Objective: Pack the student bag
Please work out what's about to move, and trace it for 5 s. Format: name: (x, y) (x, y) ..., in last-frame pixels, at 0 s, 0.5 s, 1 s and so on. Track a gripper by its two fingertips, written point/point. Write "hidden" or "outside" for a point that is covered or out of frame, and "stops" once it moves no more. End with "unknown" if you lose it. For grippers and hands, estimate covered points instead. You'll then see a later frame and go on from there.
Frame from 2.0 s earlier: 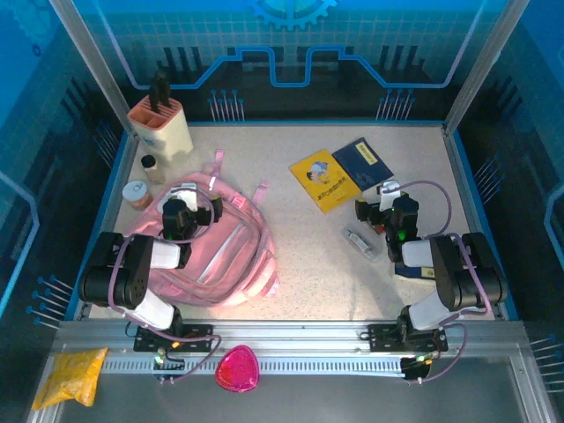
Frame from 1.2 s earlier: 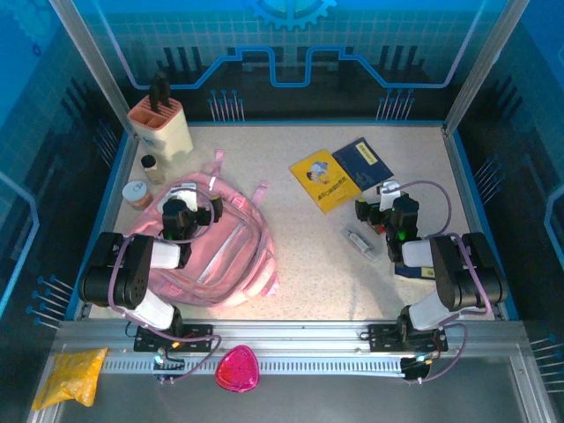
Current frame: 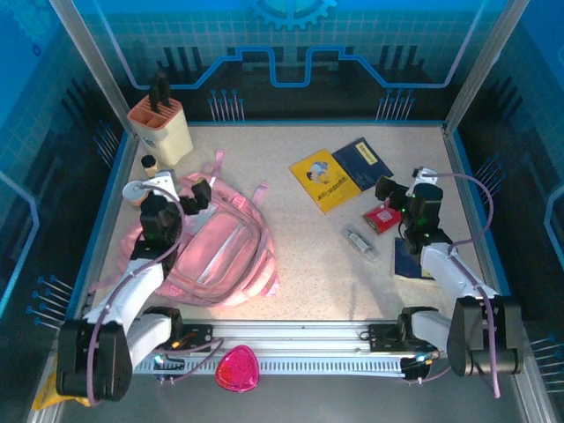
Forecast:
pink backpack: (201, 241) (201, 241) (201, 241) (201, 241) (202, 241) (215, 236) (230, 229) (245, 223) (245, 223) (246, 213) (247, 205)
robot's left gripper: (171, 184)/(201, 179) (191, 206)/(215, 192) (210, 241)/(237, 229) (202, 263)/(230, 248) (207, 265)/(234, 251) (236, 253)/(261, 241) (257, 224)/(284, 216) (237, 209)/(265, 201) (220, 255)/(248, 243) (219, 245)/(246, 234) (206, 224)/(233, 213)
robot's right gripper: (386, 179)/(414, 189) (341, 193)/(366, 201) (276, 217)/(296, 213) (263, 219)/(271, 216) (266, 219)/(266, 219) (302, 224)/(302, 224) (310, 238)/(310, 238) (282, 245)/(296, 240) (294, 220)/(310, 220) (293, 220)/(310, 219) (302, 209)/(321, 211)

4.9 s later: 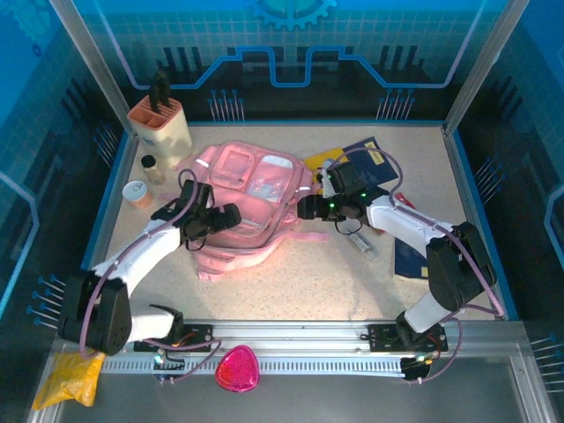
pink backpack: (247, 205) (246, 204) (245, 201) (248, 195) (250, 189) (253, 183) stops
robot's left gripper: (206, 227)/(234, 217) (234, 241)/(259, 234) (273, 258)/(298, 255) (263, 245)/(286, 244) (245, 223)/(267, 224) (271, 233)/(288, 236) (285, 222)/(301, 226) (286, 216)/(299, 217) (289, 211)/(292, 211) (287, 211)/(288, 211) (273, 227)/(274, 227)
robot's right gripper: (300, 212)/(318, 213) (297, 202)/(315, 208) (297, 201)/(306, 204) (297, 192)/(297, 192) (297, 193)/(297, 193) (298, 197)/(298, 197) (298, 195)/(298, 195) (298, 194)/(298, 194) (298, 191)/(298, 191) (297, 191)/(297, 191) (302, 188)/(302, 188)

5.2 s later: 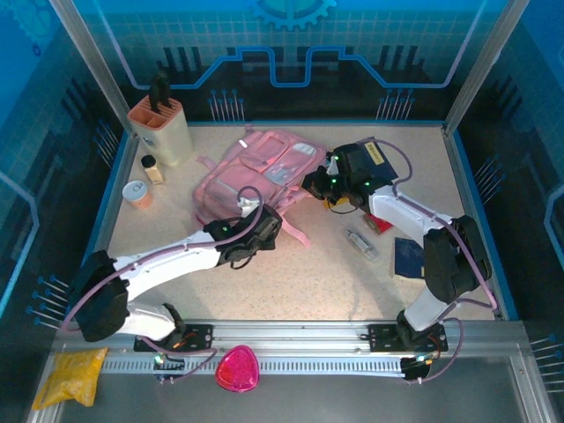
pink backpack: (256, 183) (243, 199) (238, 207) (239, 207) (240, 206) (240, 203) (242, 205) (246, 207) (248, 209) (246, 207) (244, 206)
robot's left gripper: (262, 232)/(263, 232) (262, 241)/(263, 241) (269, 243)/(271, 243) (274, 244)/(275, 244) (276, 244)/(277, 244) (255, 255)/(257, 255) (260, 255)/(261, 255) (268, 253)/(270, 253) (276, 254)/(277, 254) (270, 253)/(271, 253) (253, 259)/(254, 259)
robot's right gripper: (302, 185)/(302, 185) (290, 178)/(292, 179) (296, 188)/(307, 196) (280, 211)/(289, 219) (284, 212)/(285, 212) (288, 199)/(288, 200) (291, 196)/(306, 201) (284, 228)/(303, 236) (280, 233)/(293, 238) (289, 224)/(290, 224) (295, 209)/(301, 210)

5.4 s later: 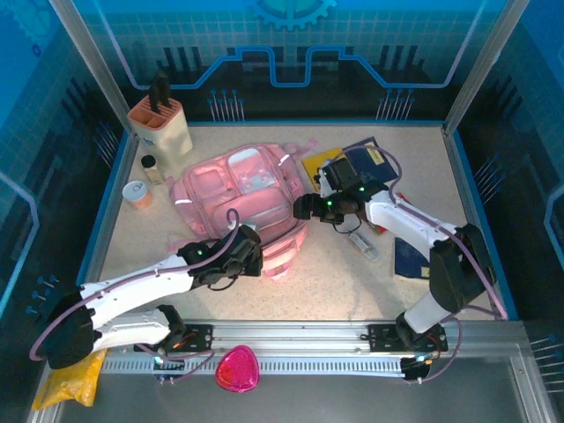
pink backpack: (242, 204) (246, 203) (248, 202) (243, 200) (242, 198) (243, 199) (244, 199) (243, 196) (242, 193) (241, 193) (240, 198)
robot's left gripper: (258, 260)/(259, 260) (274, 256)/(275, 257) (276, 258)/(277, 259) (268, 258)/(269, 258) (243, 254)/(244, 254) (253, 257)/(254, 257) (260, 257)/(261, 257) (249, 254)/(250, 255) (226, 245)/(227, 245) (216, 239)/(217, 239) (201, 234)/(204, 233)
robot's right gripper: (296, 214)/(316, 217) (285, 235)/(308, 241) (293, 235)/(305, 237) (306, 223)/(307, 223) (305, 205)/(306, 205) (288, 215)/(311, 215) (289, 233)/(307, 232) (299, 223)/(299, 223) (299, 216)/(299, 216) (293, 220)/(293, 220) (259, 249)/(272, 247)

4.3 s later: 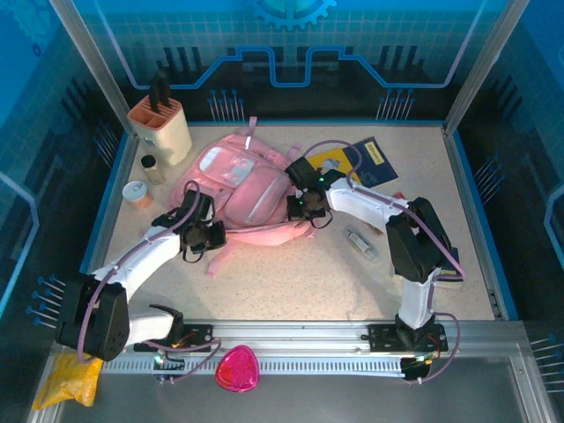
pink backpack: (241, 191) (240, 196) (240, 199) stops
yellow book: (334, 177) (334, 177) (334, 177) (334, 177) (334, 177) (334, 182) (333, 193) (332, 204) (331, 213) (329, 217) (328, 218)
clear plastic compass case: (360, 242) hidden hidden (360, 242) (360, 242) (361, 243) (362, 246) (364, 249) (366, 254) (367, 258) (367, 260)
robot's left gripper: (220, 240)/(221, 240) (208, 236)/(209, 236) (195, 231)/(210, 225) (249, 231)/(266, 227) (313, 230)/(330, 229) (296, 229)/(313, 228) (283, 229)/(300, 227) (279, 230)/(295, 226) (305, 237)/(319, 234) (320, 240)/(335, 236) (311, 236)/(325, 232)
robot's right gripper: (297, 216)/(297, 216) (279, 235)/(284, 235) (262, 239)/(280, 235) (319, 197)/(341, 198) (324, 191)/(335, 192) (319, 188)/(329, 189) (320, 195)/(330, 197) (319, 229)/(330, 231) (344, 211)/(361, 216) (342, 210)/(360, 218) (338, 235)/(356, 240)

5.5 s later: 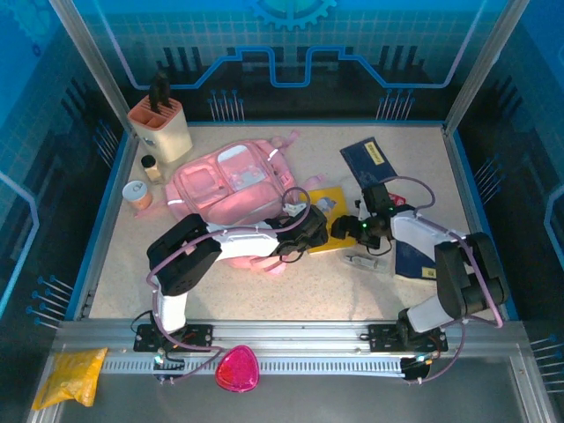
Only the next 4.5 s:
robot's right gripper: (335, 235)/(358, 241) (335, 231)/(353, 235) (333, 228)/(351, 232) (337, 225)/(352, 229) (339, 231)/(356, 236) (338, 231)/(352, 236) (341, 229)/(350, 232) (343, 227)/(348, 229) stops

